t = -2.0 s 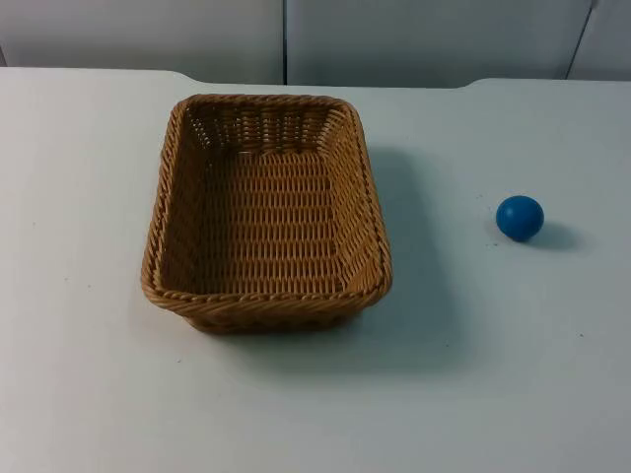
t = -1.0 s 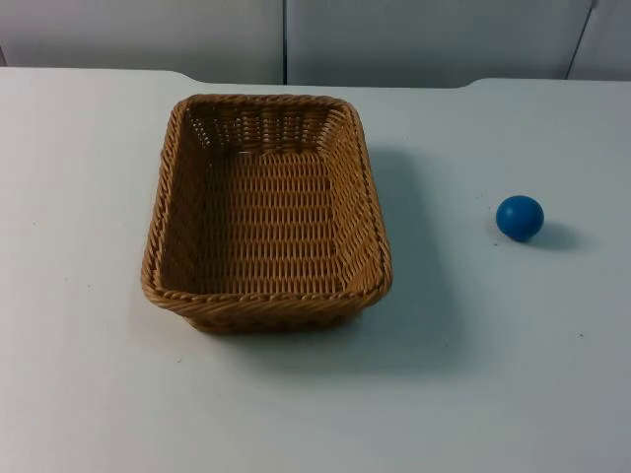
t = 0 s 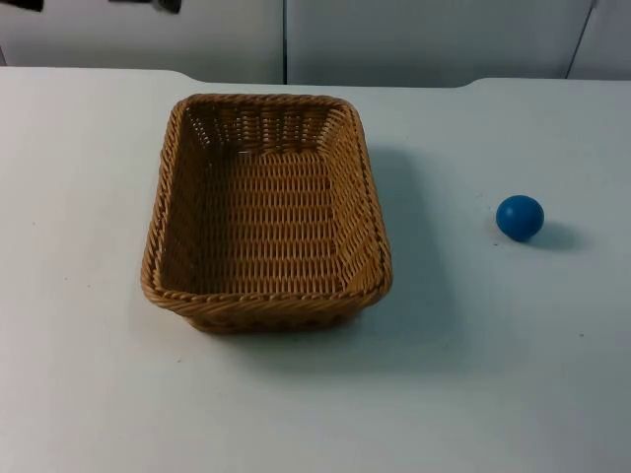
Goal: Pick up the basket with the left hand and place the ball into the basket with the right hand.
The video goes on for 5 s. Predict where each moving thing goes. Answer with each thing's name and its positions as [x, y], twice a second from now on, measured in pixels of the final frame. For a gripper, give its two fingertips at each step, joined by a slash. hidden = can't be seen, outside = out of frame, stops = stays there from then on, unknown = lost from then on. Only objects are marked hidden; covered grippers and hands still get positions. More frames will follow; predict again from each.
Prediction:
brown wicker basket: [266, 214] [266, 214] [266, 214] [266, 214] [265, 213] [262, 197] [261, 159] [260, 121] [240, 97] [211, 107] [205, 79]
left gripper: [41, 10]/[176, 13] [119, 125]/[236, 130] [137, 189]/[245, 196] [115, 200]/[224, 207] [134, 196]/[208, 202] [157, 182]/[180, 188] [149, 122]/[178, 130] [142, 61]/[175, 71] [120, 22]/[156, 32] [110, 5]/[145, 15] [79, 71]/[111, 73]

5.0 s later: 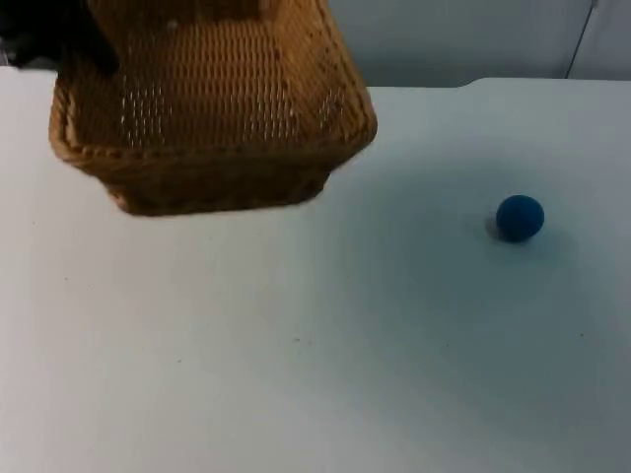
brown wicker basket: [205, 79] [212, 153] [239, 145] [240, 145] [245, 119] [243, 126] [239, 130] [239, 131] [237, 132] stops
blue ball: [520, 218] [520, 218] [520, 218] [520, 218] [520, 218] [520, 218] [520, 218] [520, 218] [520, 218] [535, 162] hidden
left gripper: [79, 71]/[111, 73] [93, 133]/[125, 135] [117, 131]/[150, 131] [118, 131]/[151, 131] [125, 107]/[157, 106] [123, 112]/[156, 112] [122, 114]/[155, 114] stops
right gripper: outside outside outside outside [512, 125]/[620, 125] [475, 209]/[577, 204] [468, 225]/[568, 220] [485, 221]/[550, 220] [492, 229]/[543, 229] [505, 177]/[557, 179] outside

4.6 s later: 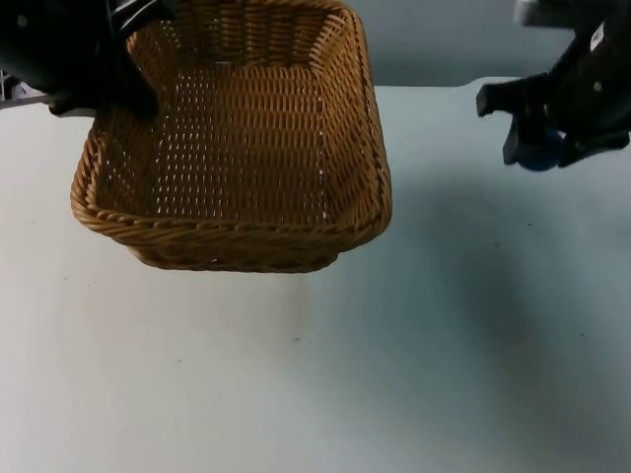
brown wicker basket: [235, 134] [234, 136] [234, 137] [234, 137] [234, 137] [233, 140] [234, 143] [234, 143] [234, 144] [229, 153] [224, 158]
blue ball: [538, 148] hidden hidden [306, 3] [286, 79] [275, 136] [286, 141] [317, 188] [295, 216] [284, 236] [278, 247]
left gripper: [120, 116]/[153, 117] [120, 118]/[153, 118] [120, 118]/[153, 120] [120, 118]/[153, 120] [120, 118]/[153, 120] [120, 119]/[154, 121] [121, 121]/[155, 123] [121, 121]/[155, 123] [121, 122]/[155, 124] [119, 128]/[153, 132] [117, 131]/[151, 136]
right gripper: [508, 164]/[561, 166] outside outside [277, 26]/[329, 12] [260, 104]/[310, 87] [241, 127]/[329, 89] [230, 93]/[339, 45] outside outside outside outside

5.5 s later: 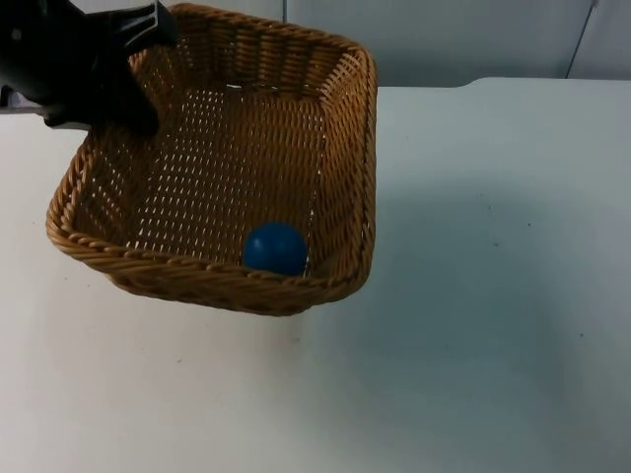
brown wicker basket: [221, 161] [212, 169] [243, 213] [266, 226] stops
blue ball: [274, 252] [258, 266] [294, 286] [317, 290] stops
left gripper: [117, 131]/[151, 136] [109, 134]/[143, 141] [137, 193]/[167, 195] [160, 219]/[185, 219] [147, 219]/[196, 208] [118, 162]/[225, 139] [72, 51]/[194, 38] outside outside outside outside

